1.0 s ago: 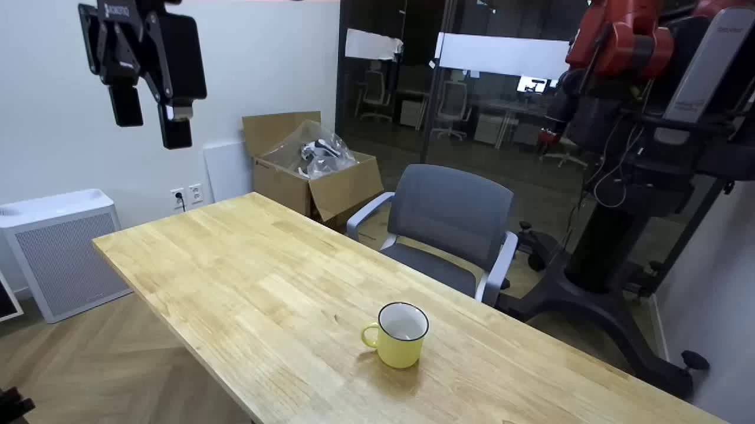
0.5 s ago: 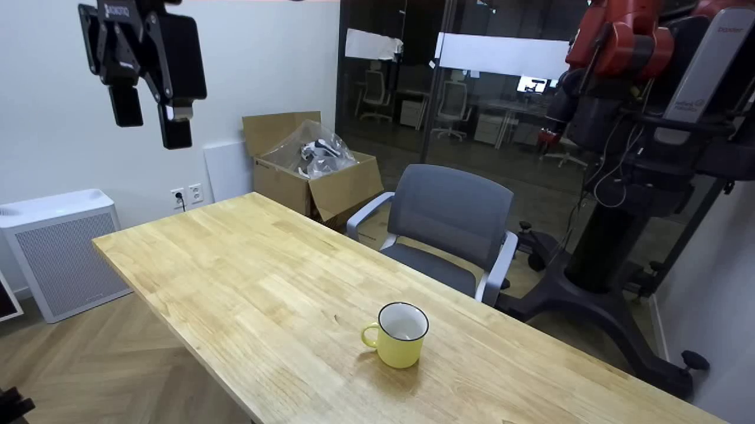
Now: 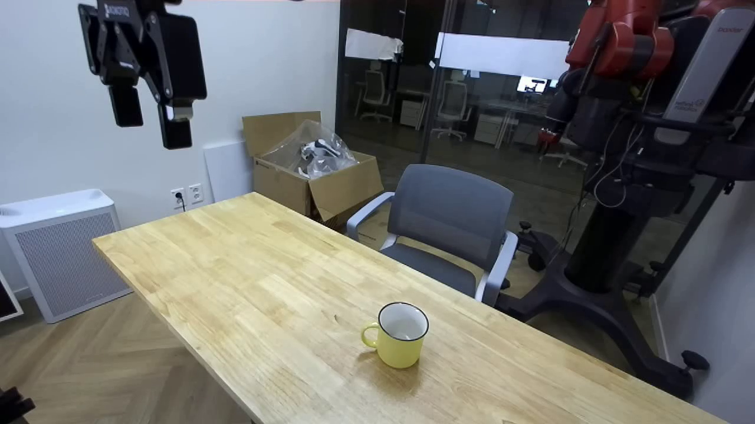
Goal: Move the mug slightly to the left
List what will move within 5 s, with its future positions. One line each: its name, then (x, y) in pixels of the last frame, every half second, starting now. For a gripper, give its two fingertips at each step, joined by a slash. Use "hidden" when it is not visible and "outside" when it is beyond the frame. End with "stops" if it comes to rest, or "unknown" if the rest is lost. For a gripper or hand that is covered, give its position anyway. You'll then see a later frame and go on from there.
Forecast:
gripper: (179, 147)/(132, 126) (242, 128)/(192, 119) (324, 155)/(272, 151) (338, 158)/(286, 149) (395, 196)/(340, 185) (405, 221)/(353, 210) (407, 245)/(359, 232) (415, 267)/(371, 256) (411, 273)/(367, 261) (402, 303)/(359, 290) (402, 326)/(360, 313)

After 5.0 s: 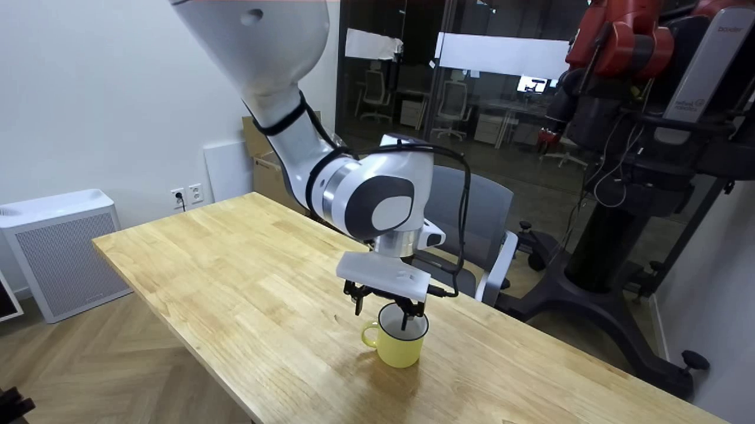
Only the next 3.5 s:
yellow mug: (400, 336) (400, 336) (397, 329) (392, 321) (388, 312) (383, 306) (377, 301) (374, 297)
gripper: (402, 326)/(360, 313) (395, 324)/(374, 318) (391, 319)/(386, 318) (391, 319)/(387, 318) (378, 295)/(374, 294) (369, 277)/(365, 276) (371, 276)/(361, 272) (368, 279)/(343, 267)

